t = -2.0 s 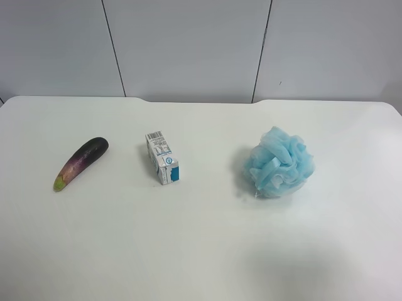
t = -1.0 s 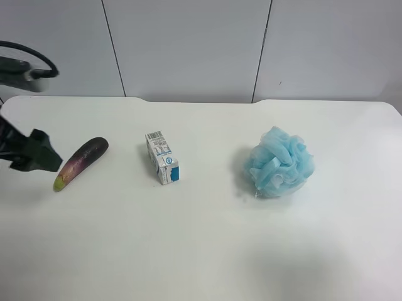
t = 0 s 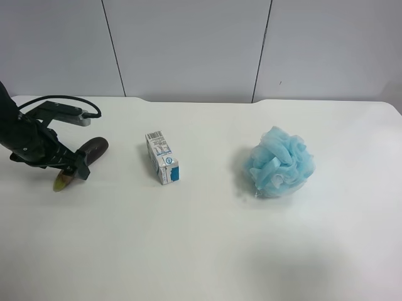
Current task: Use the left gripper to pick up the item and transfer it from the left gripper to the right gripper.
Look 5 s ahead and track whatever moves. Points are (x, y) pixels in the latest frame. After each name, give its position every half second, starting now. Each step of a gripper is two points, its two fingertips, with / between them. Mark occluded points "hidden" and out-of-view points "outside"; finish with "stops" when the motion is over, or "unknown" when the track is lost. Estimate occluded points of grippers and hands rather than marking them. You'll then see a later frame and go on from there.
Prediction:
purple eggplant: (82, 162) (82, 162) (81, 162) (90, 131) (125, 135) (161, 157) (176, 176) (181, 188) (181, 190) stops
left gripper: (86, 179)/(68, 163) (87, 187)/(66, 171) (73, 184)/(65, 176) (77, 159)/(69, 149) (103, 168)/(94, 155) (128, 194)/(119, 178) (142, 211)/(132, 194) (149, 220)/(139, 203) (150, 221)/(140, 204) (150, 221)/(140, 204) (153, 221)/(143, 204)
right gripper: outside outside outside outside outside outside (383, 191)/(401, 125) (345, 194)/(362, 120) (289, 223)/(293, 123) (256, 237)/(239, 135) (239, 235)/(218, 143)

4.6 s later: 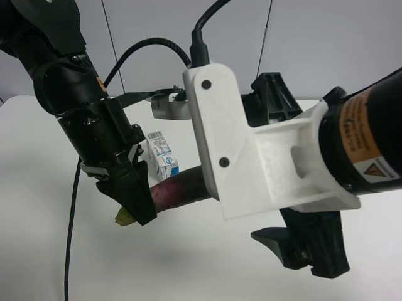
purple eggplant: (181, 190) (184, 191) (188, 189) (182, 193) (183, 195) (186, 201) (187, 203) (187, 203) (187, 203) stops
left gripper: (150, 221)/(140, 204) (154, 221)/(144, 204) (160, 221)/(150, 204) (152, 224)/(143, 207) (153, 227)/(144, 203) (157, 234)/(150, 193) (142, 181)/(156, 142) (130, 112)/(122, 84) outside outside outside
right gripper: (251, 235)/(230, 137) (236, 235)/(215, 145) (210, 228)/(188, 157) (208, 218)/(188, 165) (206, 205)/(192, 174) (207, 209)/(193, 178) stops

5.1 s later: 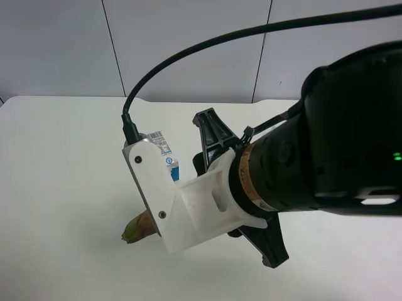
purple eggplant: (183, 203) (183, 195) (200, 184) (241, 179) (261, 188) (252, 206) (242, 218) (241, 227) (246, 236) stops
right gripper: (204, 210)/(190, 179) (201, 208)/(194, 174) (224, 206)/(225, 174) (265, 202)/(268, 173) (284, 207)/(285, 181) (273, 221)/(273, 197) (259, 230)/(259, 208) (257, 240)/(256, 211) (262, 247)/(258, 202) (263, 237)/(261, 183) (270, 219)/(275, 145)

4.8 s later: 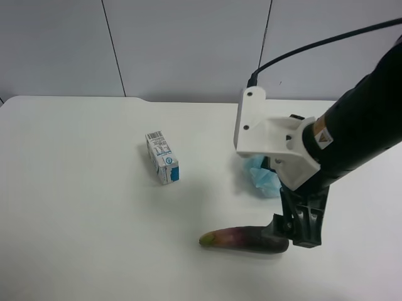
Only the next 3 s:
right gripper: (262, 233)/(261, 166) (275, 210)/(284, 132) outside outside outside outside outside

